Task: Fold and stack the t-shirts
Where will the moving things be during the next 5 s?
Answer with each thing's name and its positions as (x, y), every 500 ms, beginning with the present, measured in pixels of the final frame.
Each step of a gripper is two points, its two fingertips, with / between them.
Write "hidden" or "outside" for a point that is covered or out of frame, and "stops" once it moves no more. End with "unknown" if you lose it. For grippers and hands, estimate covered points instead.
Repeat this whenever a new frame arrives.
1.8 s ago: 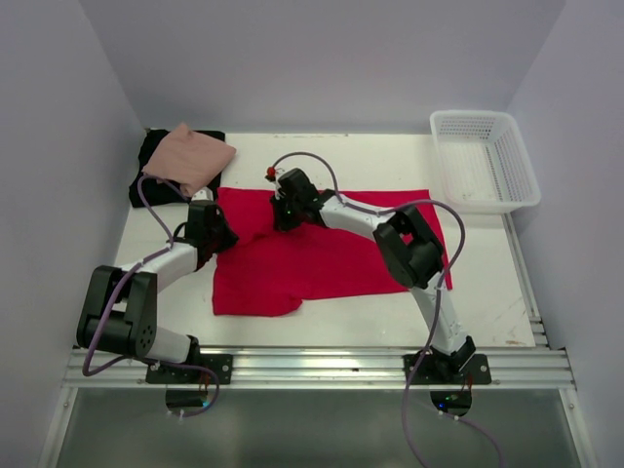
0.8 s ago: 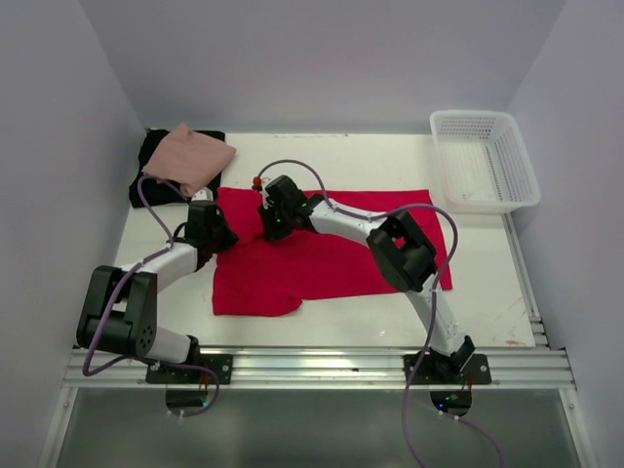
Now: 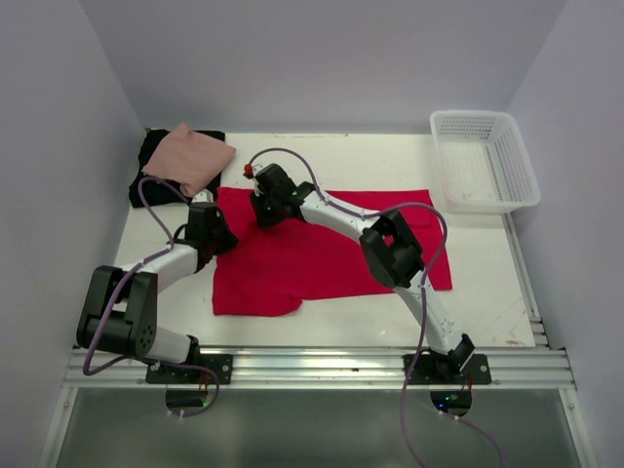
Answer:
robot's right gripper: (260, 225)/(264, 222) (264, 225)/(270, 222) (272, 230)/(278, 226) (271, 230)/(279, 226) (269, 227)/(278, 222) (267, 221)/(277, 215) (275, 218)/(285, 213) (277, 225)/(286, 223) (267, 228)/(275, 226) (271, 229)/(271, 229) (283, 232)/(283, 232)

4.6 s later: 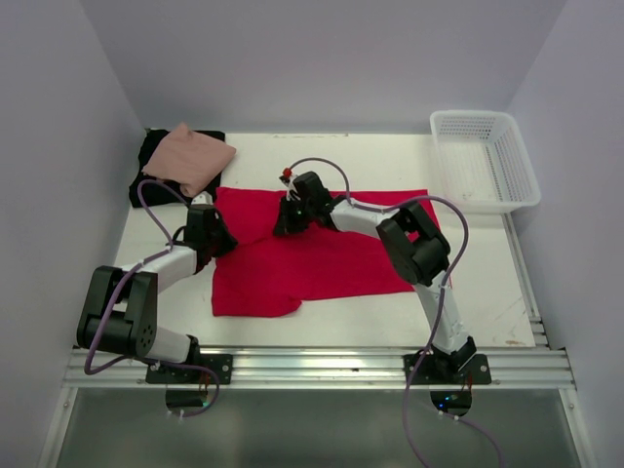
red t-shirt: (325, 248) (325, 249) (325, 249) (325, 249) (324, 244) (322, 235) (322, 227) (322, 225) (321, 224) stops
robot's left gripper: (236, 242)/(236, 242) (236, 242)/(236, 242) (230, 231)/(230, 231) (239, 241)/(239, 241) (244, 231)/(244, 231) (251, 212)/(251, 212) (252, 197)/(252, 197) (240, 187)/(240, 187) (239, 227)/(239, 227) (234, 241)/(234, 241) (230, 254)/(233, 253)
robot's right gripper: (275, 233)/(275, 233) (285, 235)/(288, 234) (305, 229)/(306, 229) (379, 236)/(379, 236) (392, 232)/(392, 232) (391, 227)/(391, 227) (384, 222)/(384, 222) (384, 225)/(384, 225) (392, 245)/(392, 245) (386, 222)/(386, 222) (404, 233)/(404, 233)

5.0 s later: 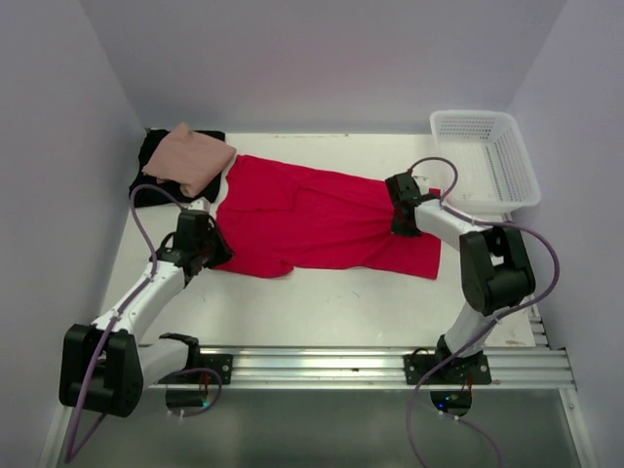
red t-shirt: (323, 219) (323, 219) (323, 219) (323, 219) (325, 219) (331, 218) (338, 217) stops
robot's left gripper: (229, 255)/(233, 253) (223, 272)/(236, 266) (233, 282)/(243, 273) (242, 267)/(242, 267) (245, 229)/(245, 229) (264, 220)/(264, 220) (275, 192)/(275, 192) (267, 199)/(284, 193) (258, 207)/(258, 207) (247, 222)/(247, 222) (244, 220)/(246, 220)
robot's right gripper: (405, 233)/(405, 233) (415, 214)/(415, 214) (406, 227)/(406, 227) (400, 233)/(400, 233) (400, 235)/(400, 235) (399, 235)/(400, 235) (398, 238)/(398, 238) (395, 239)/(395, 239) (390, 241)/(390, 241) stops

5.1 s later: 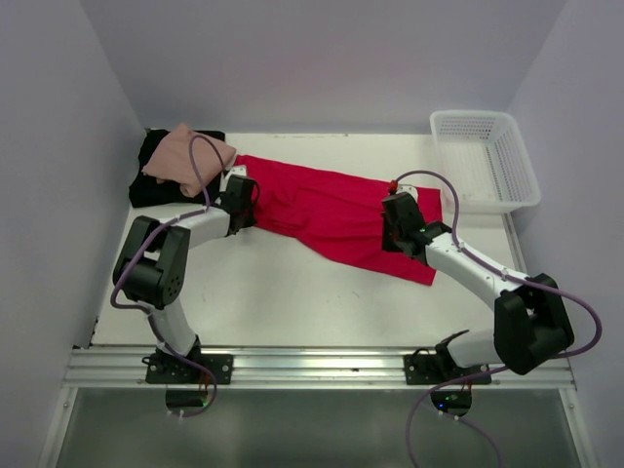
red t-shirt: (340, 216) (340, 216) (340, 216) (340, 216) (340, 216) (336, 216) (332, 216) (327, 218) (322, 221) (321, 228) (321, 233)
robot's left gripper: (243, 219)/(246, 219) (242, 214)/(246, 214) (241, 210)/(245, 209) (237, 208)/(245, 206) (244, 199)/(248, 198) (246, 202)/(246, 202) (243, 215)/(243, 215) (234, 230)/(234, 230) (225, 247)/(225, 247) (210, 257)/(210, 257) (206, 261)/(206, 261)
robot's right gripper: (389, 242)/(389, 242) (388, 243)/(388, 243) (388, 244)/(388, 244) (388, 244)/(388, 244) (388, 244)/(388, 244) (389, 244)/(389, 244) (394, 245)/(409, 246) (407, 256)/(426, 262) (412, 270)/(430, 279) (417, 272)/(437, 283) (432, 279)/(450, 293)

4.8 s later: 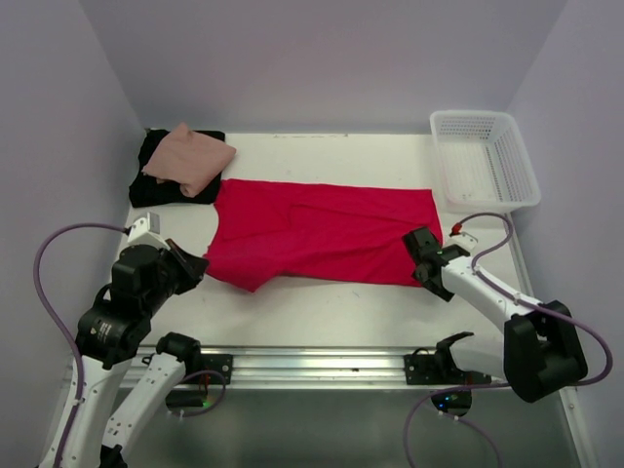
robot's left gripper: (206, 261)/(206, 261) (205, 261)/(205, 261) (205, 261)/(205, 261) (205, 262)/(205, 262) (203, 264)/(203, 264) (199, 262)/(199, 262) (189, 256)/(189, 256) (198, 235)/(198, 235) (201, 214)/(201, 214) (201, 208)/(201, 208) (206, 195)/(206, 195)
robot's right gripper: (428, 279)/(447, 291) (431, 279)/(443, 288) (430, 283)/(439, 291) (432, 288)/(441, 296) (434, 286)/(434, 286) (433, 276)/(433, 276) (437, 267)/(437, 267) (438, 251)/(438, 251) (435, 241)/(435, 241) stops

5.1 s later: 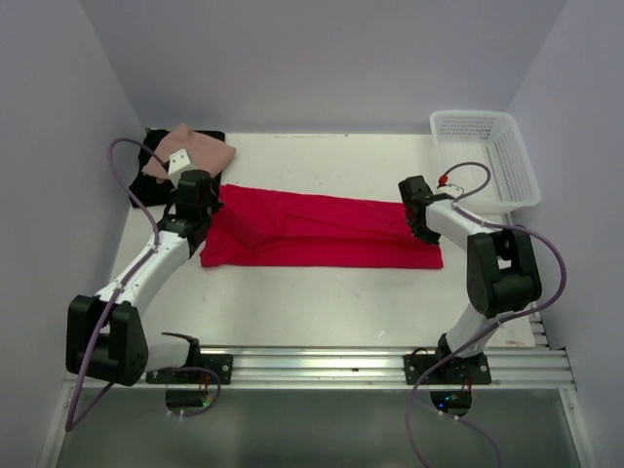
red t-shirt: (319, 229) (319, 229) (319, 229) (320, 229) (319, 231) (322, 236) (323, 246) (313, 270) stops
robot's left gripper: (208, 196)/(208, 196) (189, 194)/(218, 178) (225, 235)/(225, 235) (227, 253)/(227, 253) (227, 249)/(227, 249) (229, 222)/(229, 222) (251, 195)/(251, 195) (265, 187)/(265, 187) (271, 181)/(271, 181) (283, 163)/(283, 163) (262, 159)/(262, 159)
robot's right gripper: (434, 240)/(434, 240) (417, 229)/(439, 241) (411, 231)/(411, 232) (400, 246)/(400, 246) (395, 254)/(395, 254) (383, 277)/(383, 277) (351, 305)/(352, 305) (308, 349)/(308, 349) (295, 364)/(295, 364) (285, 341)/(287, 339) (291, 224)/(324, 210)

